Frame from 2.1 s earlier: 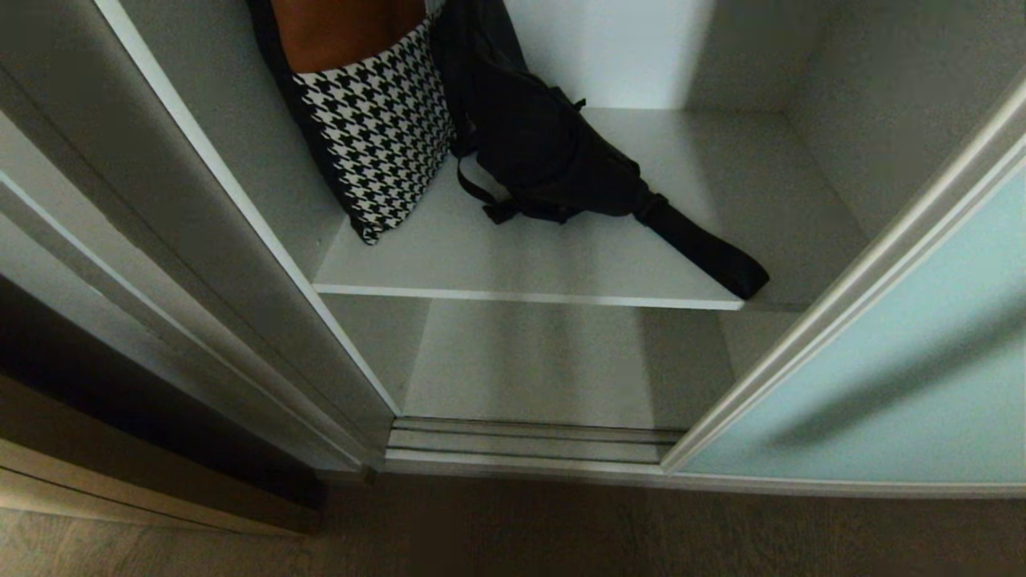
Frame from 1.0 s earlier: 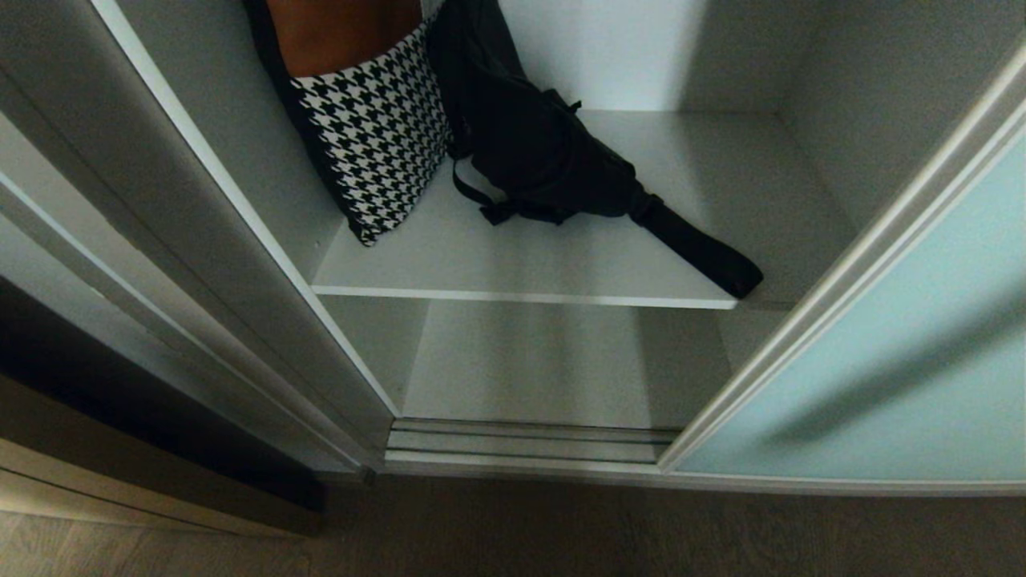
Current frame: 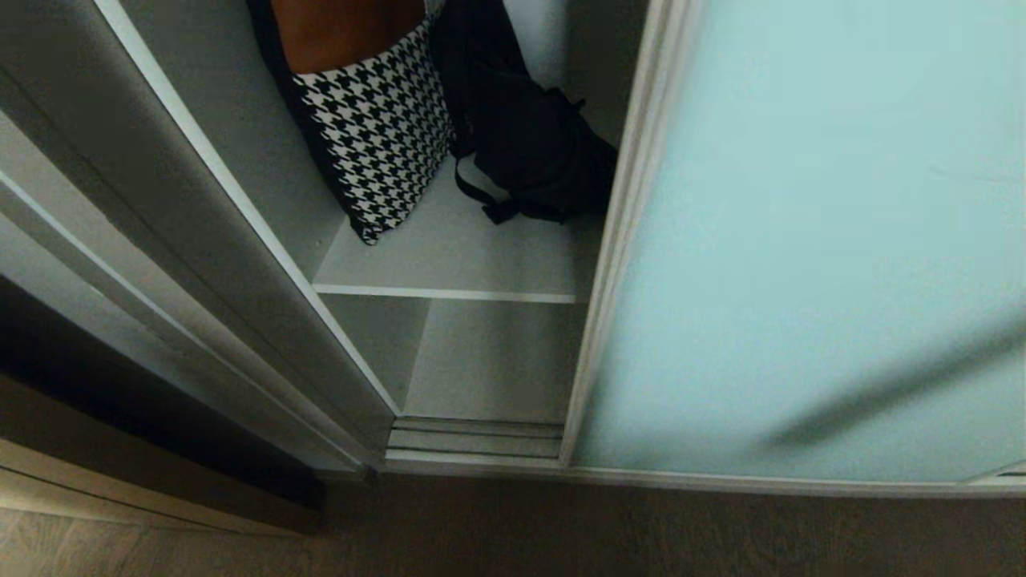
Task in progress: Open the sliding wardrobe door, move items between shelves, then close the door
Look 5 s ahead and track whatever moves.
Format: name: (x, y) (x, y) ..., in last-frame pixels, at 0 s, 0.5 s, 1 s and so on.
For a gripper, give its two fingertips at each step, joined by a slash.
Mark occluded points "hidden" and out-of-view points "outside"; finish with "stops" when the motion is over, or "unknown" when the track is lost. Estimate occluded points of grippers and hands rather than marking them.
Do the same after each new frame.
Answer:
light blue sliding wardrobe door: (818, 242) (762, 235) (710, 228) (673, 224) (654, 221) (642, 219) stops

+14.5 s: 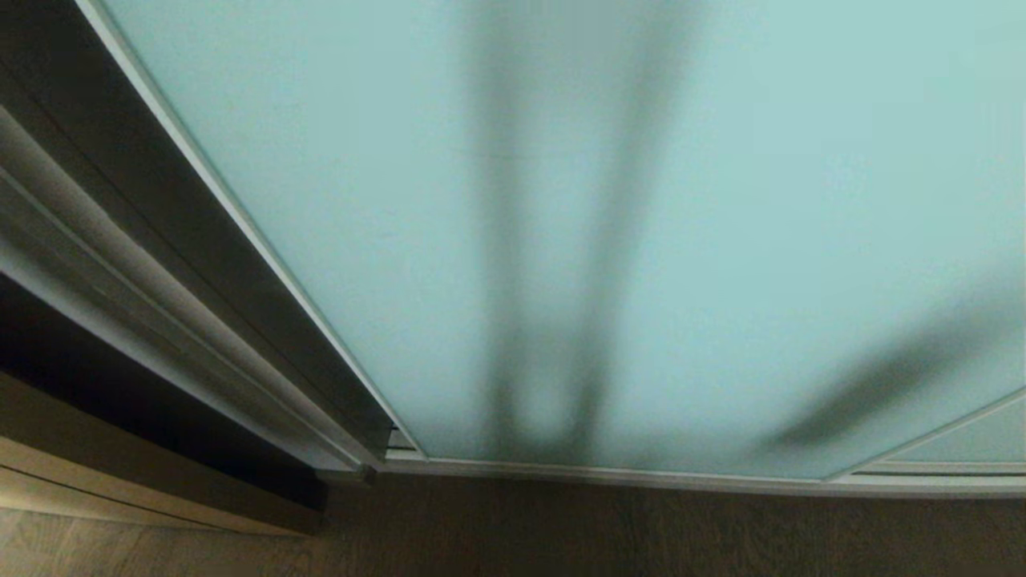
light blue sliding wardrobe door: (624, 216) (617, 215) (603, 213) (592, 212) stops

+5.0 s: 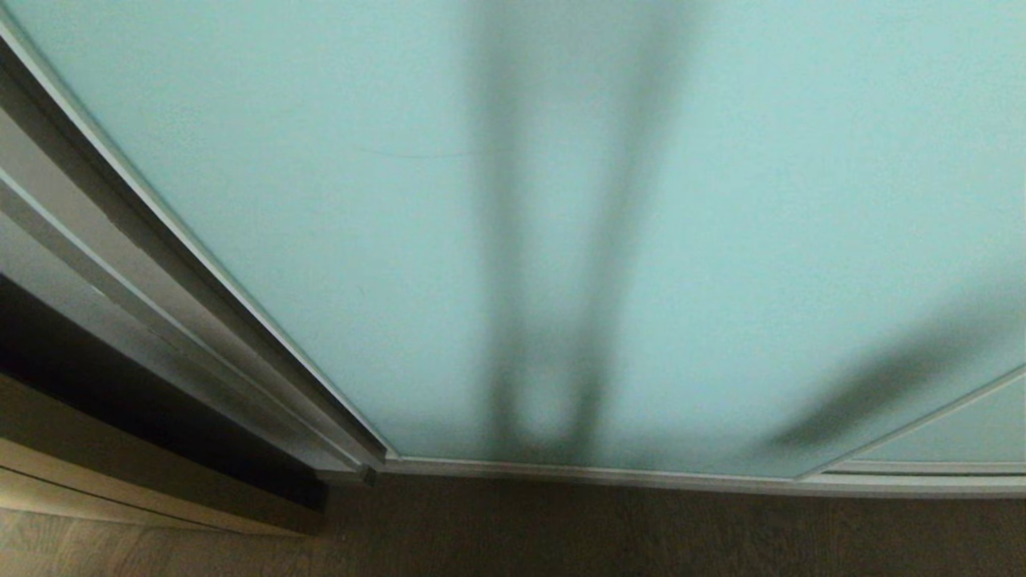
light blue sliding wardrobe door: (590, 212) (590, 212) (590, 212) (590, 212) (590, 212) (590, 212) (590, 212) (593, 212) (601, 213) (609, 214) (627, 217)

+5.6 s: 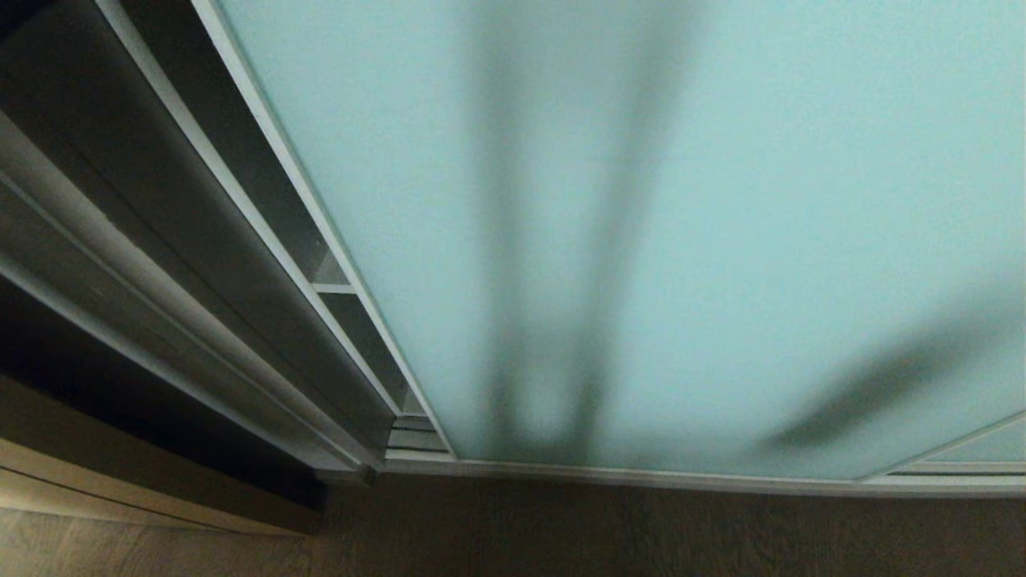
light blue sliding wardrobe door: (665, 223) (736, 232) (813, 247) (878, 284) (933, 337) (974, 370) (1010, 393) (1024, 407) (1024, 415) stops
left gripper: outside outside outside (316, 116)/(290, 70) (135, 337)/(99, 218) outside outside outside outside outside outside

